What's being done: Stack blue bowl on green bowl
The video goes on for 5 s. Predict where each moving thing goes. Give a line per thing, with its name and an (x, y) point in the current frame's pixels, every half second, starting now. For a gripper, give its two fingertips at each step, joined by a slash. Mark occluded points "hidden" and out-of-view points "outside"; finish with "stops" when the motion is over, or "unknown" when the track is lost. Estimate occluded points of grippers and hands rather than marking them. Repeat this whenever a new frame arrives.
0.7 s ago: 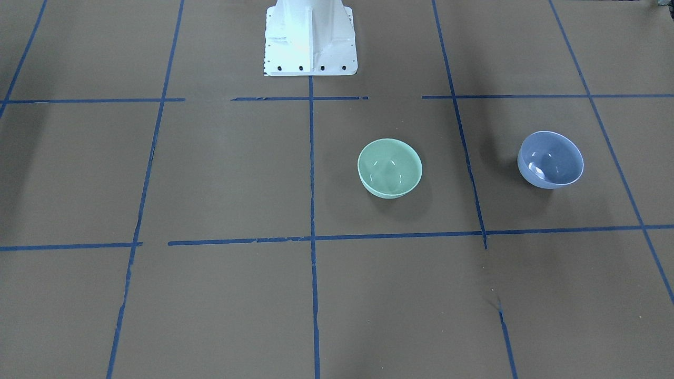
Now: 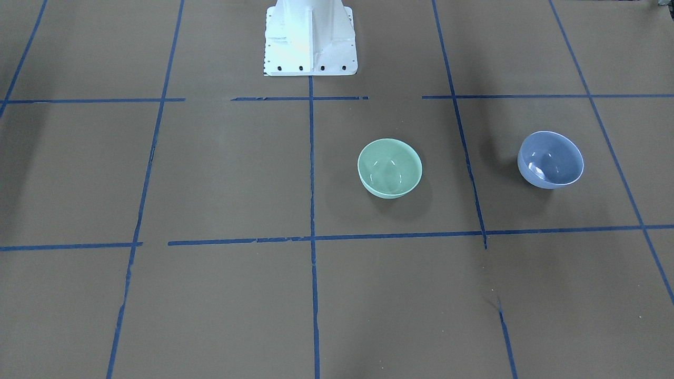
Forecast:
blue bowl: (550, 160) (550, 160) (550, 160) (550, 160) (550, 160) (549, 159) (543, 154) (527, 150) (454, 153) (408, 157) (399, 161)
robot's left gripper: outside outside (657, 147)/(621, 145) (617, 153)/(584, 155) (596, 155)/(568, 156) (588, 156)/(568, 157) (575, 158)/(573, 158) (562, 143)/(560, 143) (487, 140)/(486, 140) (425, 145)/(424, 146) (421, 147)/(417, 150)

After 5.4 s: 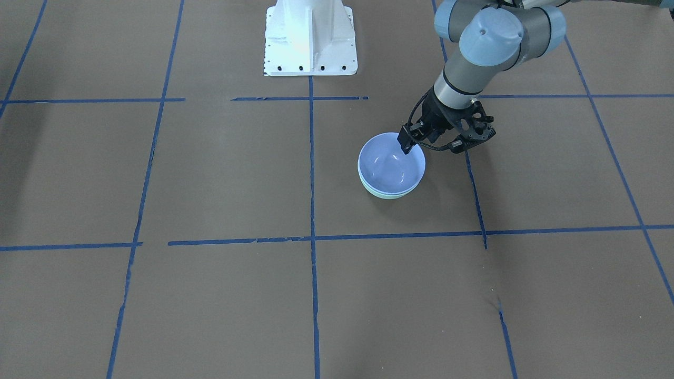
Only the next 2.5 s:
robot's left gripper: (433, 141)/(404, 150) (503, 144)/(469, 147) (638, 139)/(598, 133) outside/(664, 119) outside outside

